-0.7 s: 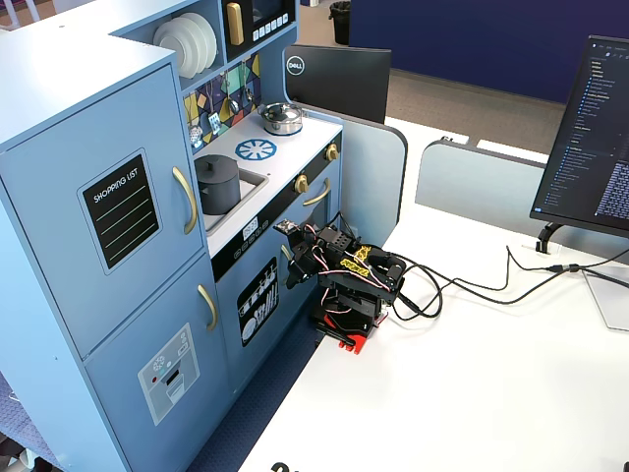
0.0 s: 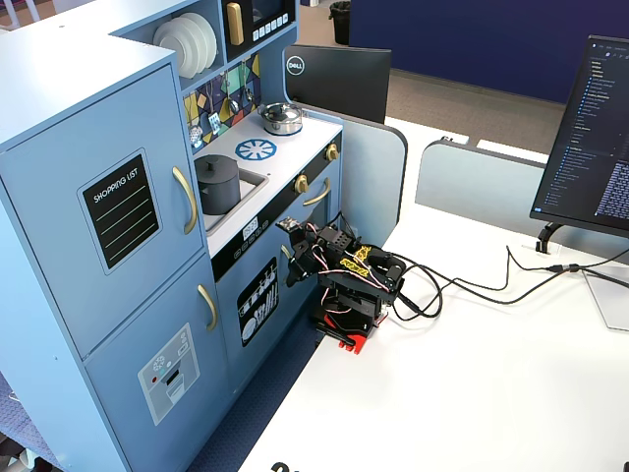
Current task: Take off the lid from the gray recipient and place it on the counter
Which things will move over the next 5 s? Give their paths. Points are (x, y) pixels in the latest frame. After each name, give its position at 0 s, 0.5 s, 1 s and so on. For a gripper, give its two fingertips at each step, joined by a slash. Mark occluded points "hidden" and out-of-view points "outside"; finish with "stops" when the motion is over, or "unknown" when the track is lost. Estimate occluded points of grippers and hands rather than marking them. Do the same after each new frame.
gray round lid: (215, 168) (215, 168) (215, 168) (215, 168) (215, 168) (215, 168) (215, 167) (221, 156) (226, 144) (237, 142) (253, 145)
black robot gripper: (288, 287)/(290, 284) (262, 247)/(271, 240) (236, 207)/(251, 195) (210, 167)/(232, 150) (204, 175)/(224, 160) (200, 172)/(215, 158) (204, 169)/(210, 164) (211, 155)/(218, 151) (218, 141)/(225, 137) (230, 138)/(237, 134) (246, 141)/(253, 138)

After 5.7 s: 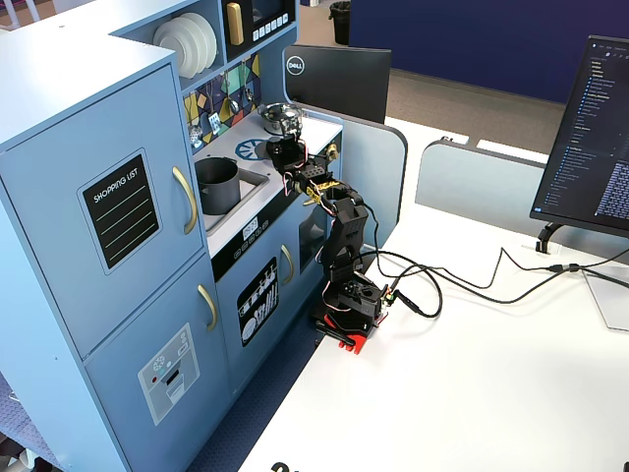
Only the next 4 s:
black robot gripper: (267, 147)/(274, 144) (267, 157)/(277, 153) (264, 159)/(283, 153) (264, 159)/(287, 149) (278, 186)/(294, 177) (293, 253)/(296, 249) (288, 292)/(290, 289) stops

